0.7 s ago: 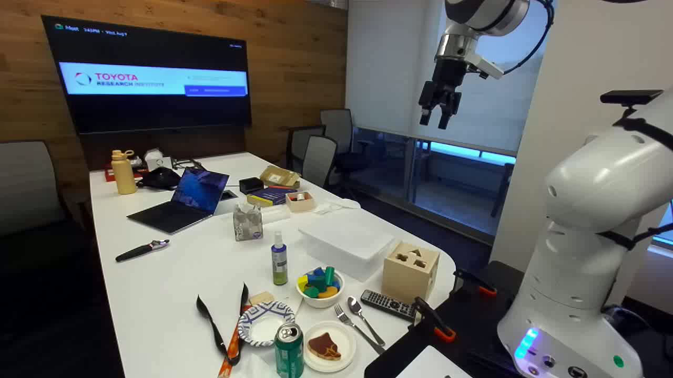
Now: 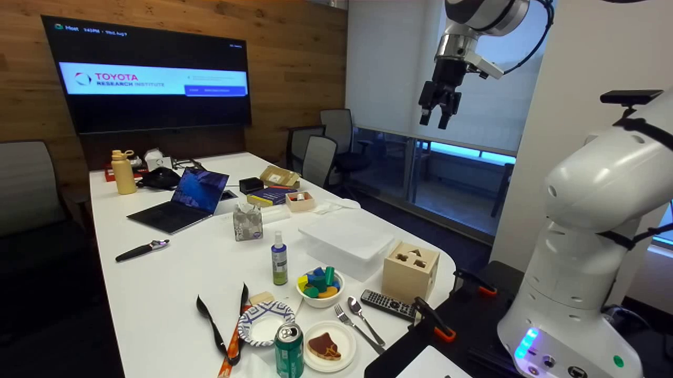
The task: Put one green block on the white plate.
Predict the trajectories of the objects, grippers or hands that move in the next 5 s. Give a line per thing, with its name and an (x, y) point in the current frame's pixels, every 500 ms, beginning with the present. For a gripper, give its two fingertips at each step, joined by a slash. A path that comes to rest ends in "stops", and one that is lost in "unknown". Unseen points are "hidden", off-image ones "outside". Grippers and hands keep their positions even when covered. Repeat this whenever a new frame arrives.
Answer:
gripper: (440, 129)/(424, 125) (440, 129)/(424, 125) (438, 129)/(421, 126) (382, 156)/(363, 161) (345, 205)/(324, 214) (340, 240)/(317, 248) (340, 257)/(318, 266) (333, 271)/(311, 282) (331, 272)/(310, 282) (325, 277)/(315, 282) (325, 276)/(314, 280)

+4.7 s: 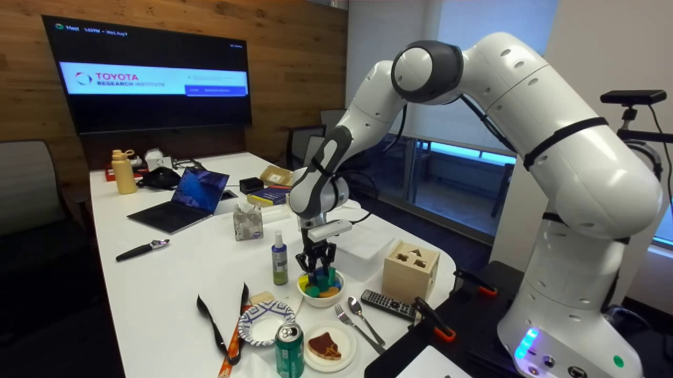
green cylindrical block: (322, 281) (324, 280) (325, 279) (326, 286) (327, 300) (329, 311) (325, 318) (320, 325) stops
gripper: (326, 277)/(316, 282) (323, 269)/(313, 274) (331, 267)/(319, 272) (327, 277)/(317, 285) (327, 291)/(319, 300) (329, 302)/(322, 313) (323, 309)/(317, 320) (319, 315)/(313, 326) (315, 317)/(310, 328) (315, 313)/(308, 326) (317, 304)/(304, 327)

